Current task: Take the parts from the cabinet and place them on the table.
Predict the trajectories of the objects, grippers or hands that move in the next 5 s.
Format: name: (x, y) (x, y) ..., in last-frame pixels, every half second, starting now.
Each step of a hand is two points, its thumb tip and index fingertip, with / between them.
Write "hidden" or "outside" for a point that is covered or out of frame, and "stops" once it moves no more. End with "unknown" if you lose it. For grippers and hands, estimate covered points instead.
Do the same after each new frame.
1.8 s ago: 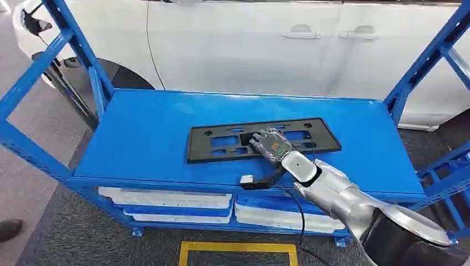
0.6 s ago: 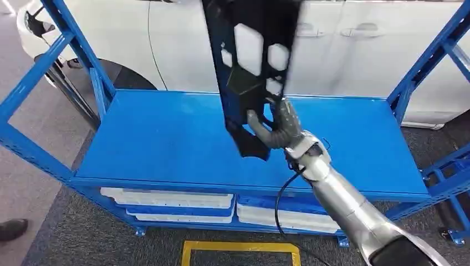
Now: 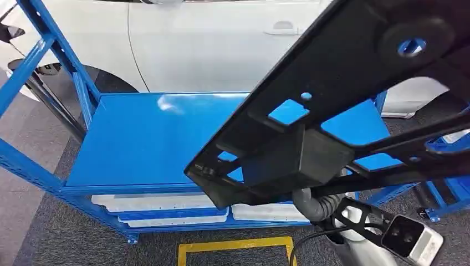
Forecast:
black license plate holder: (334, 112) (334, 129) (367, 157) (362, 164) (354, 176) (352, 156) (350, 138) (344, 129) (343, 137) (352, 152) (351, 164)
right robot hand: (300, 190)/(330, 166) (301, 212)/(334, 187) (330, 228)/(362, 207) (325, 234)/(358, 212) (318, 242)/(350, 220) (318, 230)/(349, 207) (317, 217)/(348, 193) (312, 206)/(342, 183) (308, 219)/(341, 195) (306, 221)/(340, 198) (313, 231)/(344, 206)

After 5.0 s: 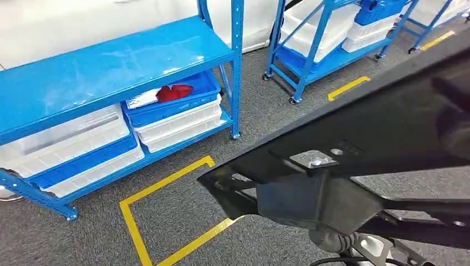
black license plate holder: (351, 164) (342, 153) (333, 141) (325, 130) (335, 155) (335, 151) (308, 123) (274, 98) (275, 96) (285, 87) (295, 78)
right robot hand: (313, 231)/(344, 206) (308, 224)/(339, 200) (303, 217)/(333, 194) (297, 209)/(327, 187) (303, 232)/(333, 206) (304, 228)/(333, 204) (289, 196)/(314, 175) (268, 159)/(289, 142) (271, 156)/(292, 137) (278, 147)/(299, 129) (285, 137)/(307, 121)

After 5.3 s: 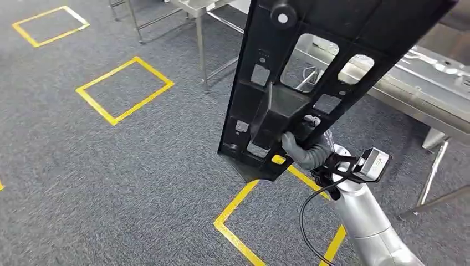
black license plate holder: (300, 73) (303, 72) (303, 73) (301, 75) (300, 76) (302, 79) (303, 82) stops
right robot hand: (287, 135)/(310, 119) (290, 133)/(313, 117) (289, 134)/(313, 118) (288, 135)/(311, 119) (286, 136)/(309, 120) (288, 138)/(310, 123) (288, 140)/(311, 125) (290, 142)/(313, 126) stops

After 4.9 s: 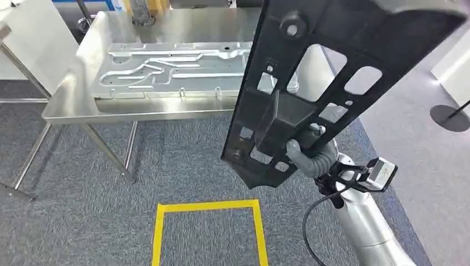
black license plate holder: (306, 84) (303, 85) (299, 89) (270, 68) (241, 48) (246, 88) (265, 112) (270, 129) (274, 133) (279, 133) (264, 129)
right robot hand: (292, 143)/(315, 128) (290, 144)/(313, 129) (288, 146)/(310, 130) (277, 112)/(283, 95) (266, 79)/(256, 60) (266, 107)/(257, 92) (277, 121)/(269, 112) (267, 137)/(258, 128) (260, 139)/(249, 119) (282, 140)/(285, 93) (433, 160)/(469, 120)

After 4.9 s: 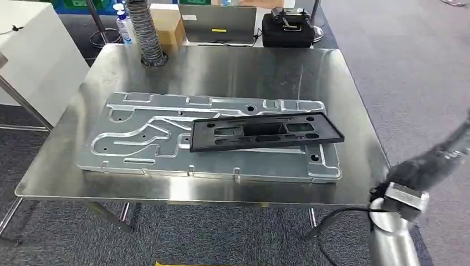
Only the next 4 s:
black license plate holder: (265, 132) (259, 118) (254, 104) (247, 90) (238, 73) (242, 62) (231, 50) (229, 41) (228, 35)
robot's right hand: (436, 118) (404, 203) (339, 261) outside outside outside outside outside outside

